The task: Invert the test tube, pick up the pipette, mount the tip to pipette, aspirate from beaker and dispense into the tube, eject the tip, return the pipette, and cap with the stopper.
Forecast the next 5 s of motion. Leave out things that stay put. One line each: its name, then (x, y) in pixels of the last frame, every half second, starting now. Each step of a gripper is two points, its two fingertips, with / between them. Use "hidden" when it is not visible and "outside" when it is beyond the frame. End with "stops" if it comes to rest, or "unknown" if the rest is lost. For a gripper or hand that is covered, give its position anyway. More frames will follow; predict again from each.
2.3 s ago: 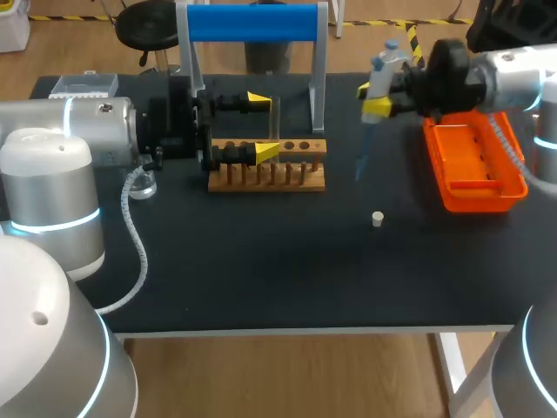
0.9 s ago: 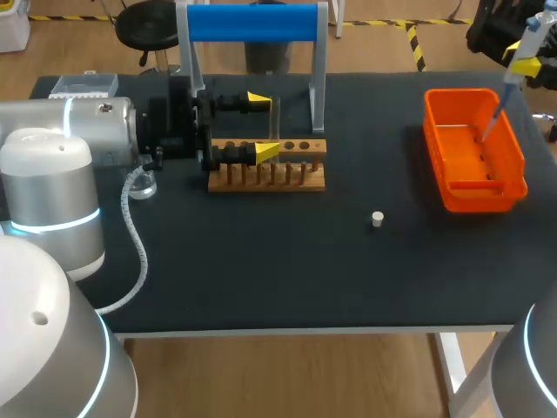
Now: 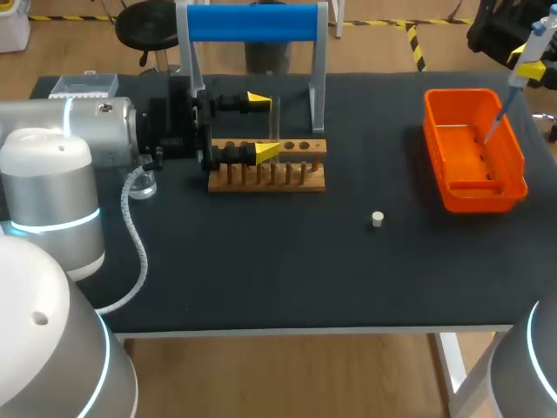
robot's left gripper: (272, 105)/(279, 143) (272, 105)/(279, 143) (272, 105)/(279, 143) (272, 105)/(279, 143) (278, 97)/(286, 134) (334, 54)/(347, 88) (406, 22)/(419, 50) (439, 33)/(440, 37) (444, 34)/(444, 34) (479, 15)/(479, 15) (507, 9)/(507, 9)

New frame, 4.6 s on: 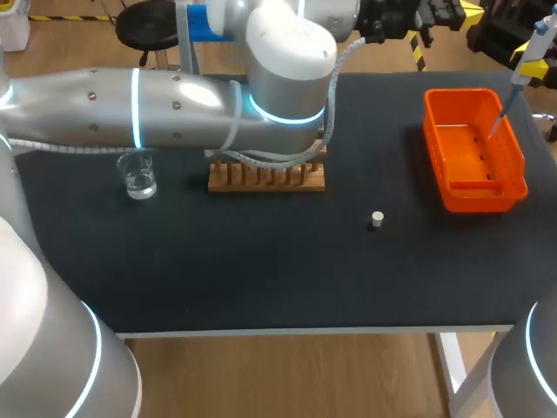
clear pipette tip: (494, 128) (494, 128) (494, 128) (494, 128) (494, 128) (494, 128) (494, 129) (494, 130) (483, 137) (480, 149) (479, 158)
robot's left gripper: (484, 12)/(484, 12) (512, 8)/(512, 8) (534, 4)/(534, 4) (549, 7)/(549, 7) (551, 9)/(551, 9) (553, 15)/(553, 15) (551, 18)/(551, 18) (552, 19)/(552, 19) (550, 25)/(550, 25) (547, 25)/(547, 25) outside/(552, 3)

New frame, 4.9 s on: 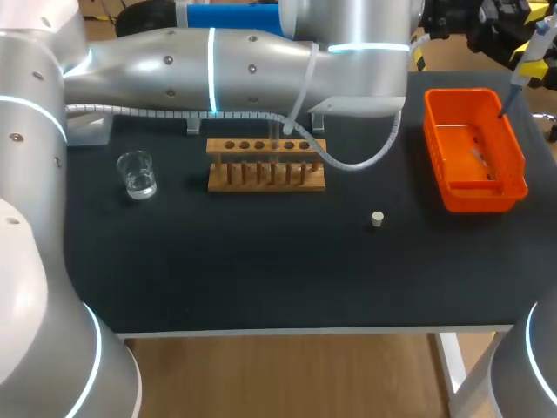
white and blue pipette: (534, 57) (534, 57) (534, 57) (534, 57) (534, 57) (534, 57) (534, 57) (534, 57) (534, 57) (534, 57) (502, 50)
robot's left gripper: (550, 2)/(551, 4) outside/(528, 9) (472, 5)/(477, 36) (420, 31)/(424, 66) (362, 67)/(370, 99) (329, 73)/(340, 106) (299, 71)/(311, 104) (285, 69)/(295, 102) stops
robot's right gripper: (517, 67)/(511, 58) (518, 67)/(511, 58) (518, 67)/(511, 58) (518, 67)/(511, 58) (518, 67)/(511, 58) (518, 67)/(511, 58) (518, 67)/(511, 58) (518, 67)/(511, 58) (518, 67)/(511, 58) (518, 67)/(511, 58) (488, 62)/(481, 53)

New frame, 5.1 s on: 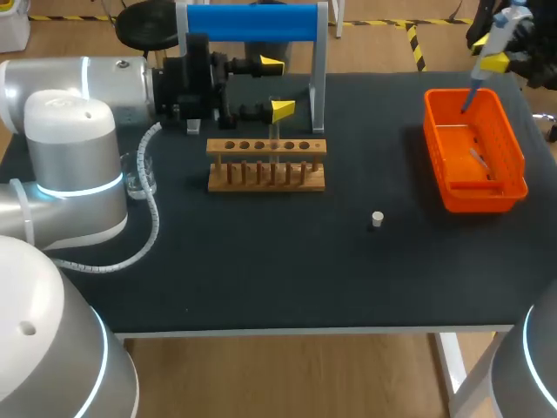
white and blue pipette: (493, 49) (429, 67) (372, 90) (334, 98) (311, 97) (295, 97) (285, 98) stops
robot's left gripper: (285, 68)/(295, 102) (285, 68)/(295, 102) (285, 68)/(295, 102) (285, 68)/(295, 102) (285, 68)/(295, 102) (285, 68)/(295, 102) (285, 68)/(295, 101) (287, 77)/(292, 92) stops
robot's right gripper: (477, 62)/(470, 53) (409, 84)/(402, 75) (348, 113)/(343, 103) (312, 117)/(308, 107) (293, 112)/(289, 102) (275, 113)/(271, 103) (264, 113)/(261, 103) (262, 112)/(259, 101) (261, 112)/(259, 101) (262, 117)/(258, 99) (293, 120)/(285, 82)

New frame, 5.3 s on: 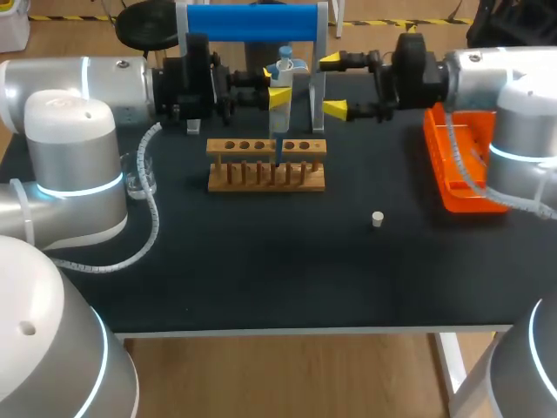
white and blue pipette: (281, 98) (281, 98) (281, 98) (281, 98) (281, 98) (281, 98) (279, 98) (267, 93) (250, 85) (224, 70) (198, 56)
robot's left gripper: (288, 80)/(291, 89) (288, 80)/(291, 89) (288, 80)/(291, 89) (288, 80)/(291, 89) (288, 80)/(291, 89) (288, 80)/(291, 89) (288, 80)/(291, 89) (288, 80)/(291, 89) (233, 65)/(238, 73) (189, 44)/(196, 51) (187, 30)/(195, 37)
robot's right gripper: (320, 103)/(316, 67) (309, 73)/(313, 44) (287, 53)/(294, 25) (285, 49)/(294, 22) (282, 53)/(292, 26) (280, 52)/(290, 24) (280, 52)/(290, 24) (280, 52)/(290, 24) (280, 52)/(290, 24) (280, 52)/(290, 24) (284, 56)/(295, 29)

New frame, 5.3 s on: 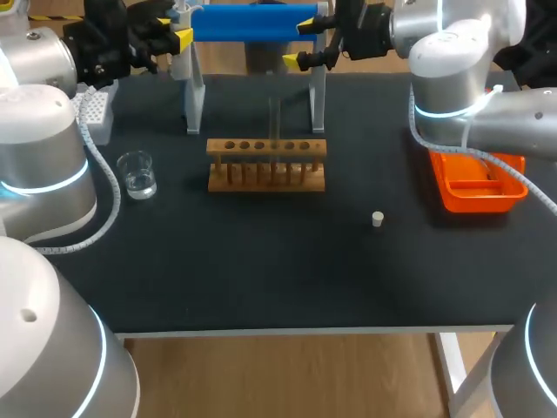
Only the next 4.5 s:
white and blue pipette: (183, 47) (186, 39) (190, 32) (193, 30) (195, 29) (196, 28) (198, 27) hidden hidden hidden
robot's left gripper: (182, 24)/(191, 30) (184, 17)/(193, 22) (190, 10)/(200, 14) (192, 9)/(203, 12) (197, 6)/(208, 8) (195, 6)/(206, 7) (198, 4)/(209, 5) (202, 2)/(213, 3) (203, 6)/(215, 6) (206, 11)/(217, 11)

